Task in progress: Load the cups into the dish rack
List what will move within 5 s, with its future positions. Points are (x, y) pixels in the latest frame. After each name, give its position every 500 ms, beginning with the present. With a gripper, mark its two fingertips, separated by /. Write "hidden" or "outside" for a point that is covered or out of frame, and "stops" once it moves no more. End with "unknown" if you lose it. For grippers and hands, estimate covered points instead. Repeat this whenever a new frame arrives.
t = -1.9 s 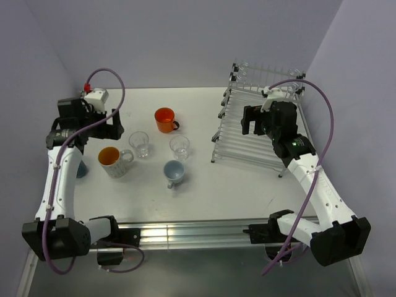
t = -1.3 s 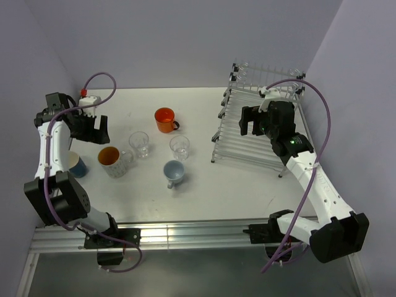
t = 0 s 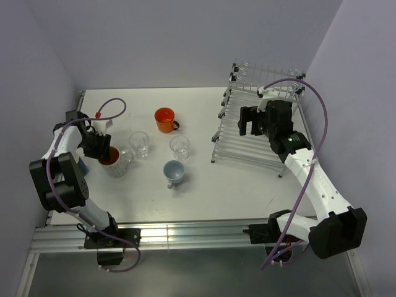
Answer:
white floral mug with orange interior: (114, 162) (114, 160) (111, 153) (105, 129) (135, 122) (159, 122) (169, 120) (172, 119) (174, 117) (177, 116) (194, 115)
robot's left gripper: (102, 159)/(109, 160) (105, 160)/(108, 160) (101, 150)/(103, 151) (87, 122)/(91, 123) (119, 111)/(122, 114) (151, 114)/(152, 116) (161, 114)/(162, 116) (163, 112)/(164, 114) (162, 112)/(163, 113) (161, 110)/(165, 114) (162, 111)/(170, 119)
robot's right gripper: (239, 123)/(260, 120) (239, 122)/(260, 118) (244, 115)/(266, 113) (235, 117)/(253, 112) (213, 124)/(220, 124) (194, 137)/(198, 137) (181, 135)/(182, 133) (174, 138)/(173, 136) (174, 136)/(173, 135) (181, 132)/(181, 131) (197, 129)/(197, 129)

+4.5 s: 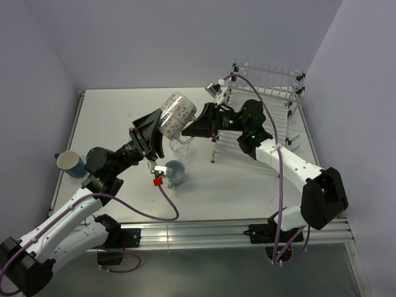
white floral mug with orange interior: (177, 116) (194, 115) (230, 118) (255, 124) (259, 123) (253, 115) (247, 109) (244, 107) (242, 106) stops
robot's left gripper: (161, 110)/(166, 115) (161, 111)/(170, 120) (148, 102)/(162, 112) (131, 93)/(155, 109) (127, 105)/(153, 113) (132, 114)/(156, 119) (130, 116)/(154, 121) (128, 117)/(152, 121) stops
robot's right gripper: (182, 131)/(182, 131) (199, 129)/(199, 129) (233, 132)/(235, 131) (254, 138)/(258, 138) (258, 134)/(262, 134) (251, 126)/(255, 126) (244, 120)/(248, 120) (242, 119)/(246, 119) (239, 115)/(242, 115) stops

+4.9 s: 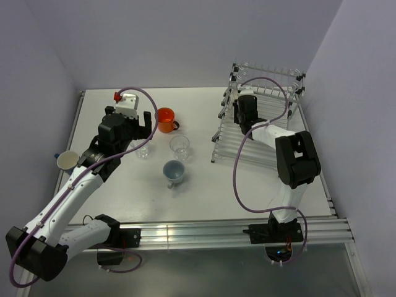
robot's left gripper: (127, 118)/(151, 122) (127, 118)/(151, 122) (127, 118)/(151, 122) (128, 119)/(151, 123) (128, 120)/(151, 123) (128, 121)/(152, 125) (135, 125)/(157, 131) (150, 136)/(166, 149) (159, 152)/(170, 166) (160, 154)/(169, 167) (164, 161)/(173, 170)
robot's right gripper: (238, 114)/(242, 113) (238, 112)/(242, 112) (238, 110)/(242, 110) (239, 111)/(243, 111) (237, 105)/(246, 105) (235, 106)/(250, 106) (237, 108)/(259, 107) (237, 127)/(258, 121) (236, 136)/(256, 129) stops

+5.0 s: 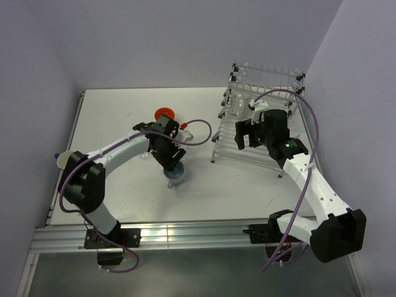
pale blue-gray footed cup: (174, 172) (175, 172) (174, 164) (166, 131) (160, 99) (163, 105) (166, 108) (168, 110) (168, 110) (169, 111) (194, 98)
robot's left gripper: (164, 162)/(173, 171) (169, 166)/(173, 170) (171, 167)/(172, 168) (151, 121)/(152, 122) (148, 90)/(150, 91) (155, 96)/(156, 97) (157, 97)/(158, 99) (159, 100)/(161, 101) (160, 100)/(161, 102) (157, 97)/(165, 107) (153, 99)/(168, 115)
robot's right gripper: (236, 138)/(255, 132) (236, 138)/(255, 132) (234, 135)/(253, 129) (220, 124)/(235, 116) (200, 112)/(198, 108) (191, 126)/(182, 117) (179, 123)/(174, 119) (173, 127)/(169, 124) (171, 129)/(170, 128) (172, 128)/(171, 127) (186, 111)/(185, 111)

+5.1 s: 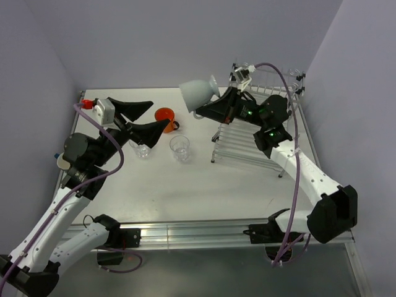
pale blue-gray footed cup: (199, 95) (243, 109) (257, 121) (263, 122) (265, 117) (266, 115) stops
robot's left gripper: (152, 102)/(169, 118) (155, 111)/(173, 120) (155, 114)/(173, 122) (154, 114)/(172, 122) (152, 115)/(171, 123) (152, 117)/(171, 125) (152, 117)/(171, 125) (153, 118)/(172, 126) (154, 118)/(172, 126) (154, 120)/(172, 128) (148, 124)/(167, 132)
robot's right gripper: (196, 110)/(196, 110) (241, 123)/(244, 122) (258, 140)/(261, 140) (259, 124)/(262, 125) (260, 123)/(263, 123) (260, 123)/(263, 123) (262, 122)/(265, 122) (263, 119)/(266, 120) (262, 119)/(267, 119) (259, 116)/(271, 117) (261, 113)/(281, 116)

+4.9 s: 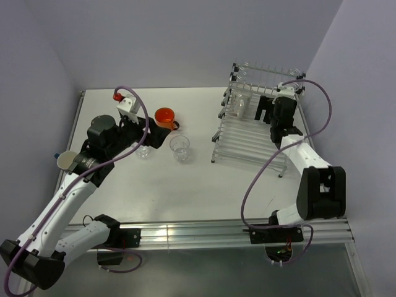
dark blue mug with cream interior: (72, 164) (72, 164) (72, 164) (72, 164) (72, 164) (75, 166) (77, 168) hidden (144, 128) (159, 149) (178, 165)
robot's left gripper: (151, 121)/(170, 129) (119, 133)/(139, 137) (76, 151)/(98, 153) (69, 158)/(91, 161) (75, 166)/(94, 170) (82, 172)/(93, 174) (92, 170)/(95, 171) (116, 140)/(117, 143) (142, 131)/(140, 134) (160, 150)/(159, 152) (178, 166)/(176, 167)
robot's right gripper: (260, 110)/(280, 113) (257, 115)/(278, 115) (249, 121)/(269, 118) (246, 121)/(266, 118) (245, 121)/(264, 117) (245, 121)/(264, 117) (243, 117)/(262, 114) (242, 99)/(261, 95) (229, 117)/(242, 112) (209, 144)/(217, 139) (210, 158)/(215, 155)

